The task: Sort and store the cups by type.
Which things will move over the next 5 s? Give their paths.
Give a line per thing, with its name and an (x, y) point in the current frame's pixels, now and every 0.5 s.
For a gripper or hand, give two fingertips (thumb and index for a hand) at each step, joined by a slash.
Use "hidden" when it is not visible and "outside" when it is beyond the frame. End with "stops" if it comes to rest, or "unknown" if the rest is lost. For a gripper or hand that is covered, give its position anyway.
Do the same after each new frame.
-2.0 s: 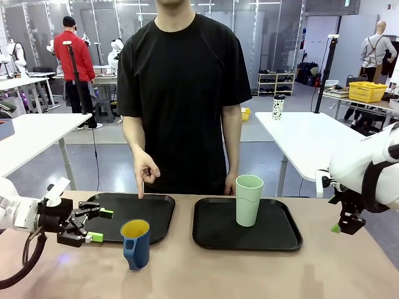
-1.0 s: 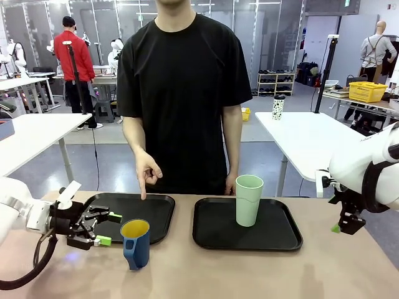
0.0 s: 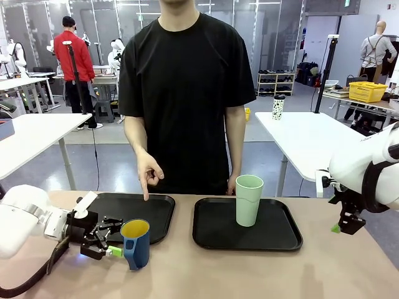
blue mug with yellow interior: (135, 244) (135, 244) (136, 244) (136, 244) (136, 244) (136, 243) (134, 236) (124, 211) (117, 200) (115, 199) (108, 186)
hand on the left: (163, 178)/(146, 200) (163, 178)/(147, 200) (162, 179)/(145, 201) (160, 179)/(144, 202) (159, 180)/(143, 202) (158, 180)/(144, 197) (152, 183)/(147, 189) (145, 195)/(140, 201) stops
robot's left gripper: (123, 252)/(134, 231) (128, 254)/(140, 233) (135, 255)/(146, 234) (137, 255)/(149, 234) (138, 255)/(152, 233) (145, 252)/(153, 240) (141, 248)/(152, 231) (128, 214)/(138, 199) (124, 208)/(134, 193) (124, 208)/(134, 193) (114, 188)/(122, 176)

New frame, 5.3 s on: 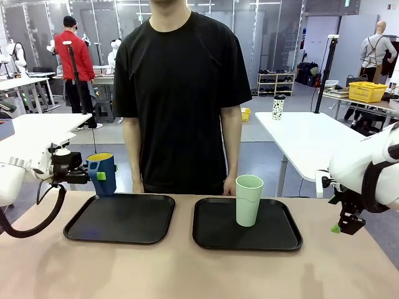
blue mug with yellow interior: (102, 174) (105, 170) (106, 173) (109, 187) (113, 193) (116, 197) stops
robot's left gripper: (107, 175)/(117, 167) (110, 172)/(120, 165) (111, 175)/(121, 167) (113, 191)/(122, 181) (118, 197)/(127, 187) (121, 200)/(129, 190) (122, 204)/(130, 193) (120, 204)/(130, 192) (118, 205)/(128, 192) (115, 205)/(125, 191) (106, 206)/(115, 193)

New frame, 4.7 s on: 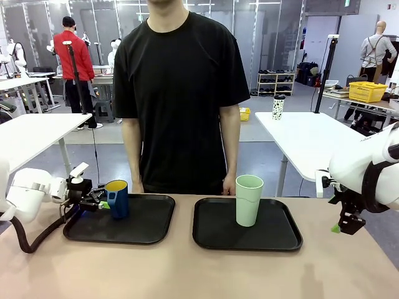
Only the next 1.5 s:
robot's left gripper: (113, 205)/(123, 192) (100, 206)/(109, 193) (93, 206)/(102, 192) (94, 207)/(103, 193)

